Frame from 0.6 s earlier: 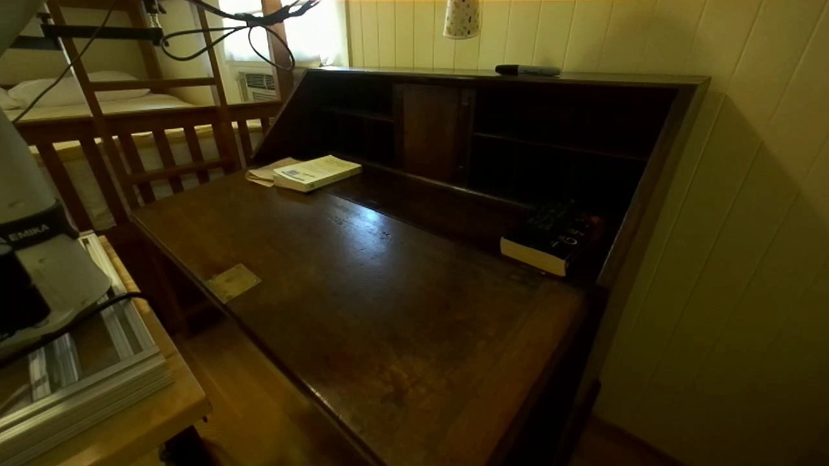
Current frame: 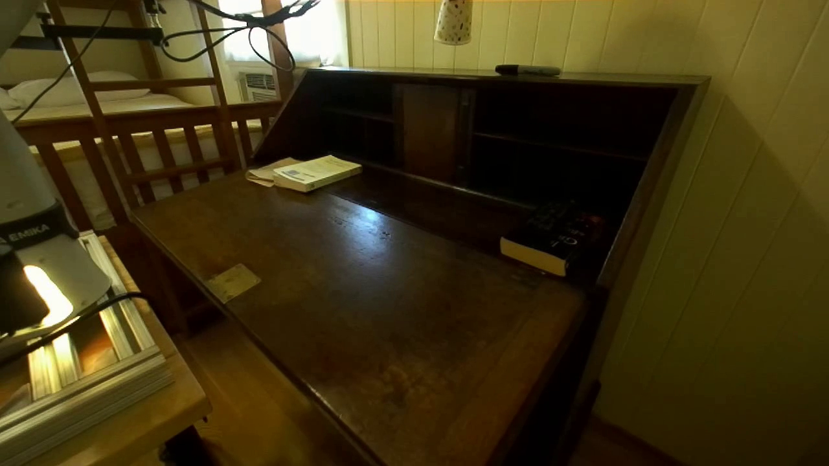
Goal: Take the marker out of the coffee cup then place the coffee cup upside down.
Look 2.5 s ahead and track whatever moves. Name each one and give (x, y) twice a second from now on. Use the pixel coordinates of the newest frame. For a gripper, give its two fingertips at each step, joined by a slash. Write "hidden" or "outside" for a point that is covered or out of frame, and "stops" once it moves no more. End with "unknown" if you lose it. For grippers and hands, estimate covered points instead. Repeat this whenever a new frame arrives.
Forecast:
speckled paper cup: (455, 19) (444, 34) (443, 43) stops
gripper: outside (444, 19)/(440, 16) (445, 28)/(440, 24) (447, 23)/(440, 18) (449, 5)/(440, 1) outside

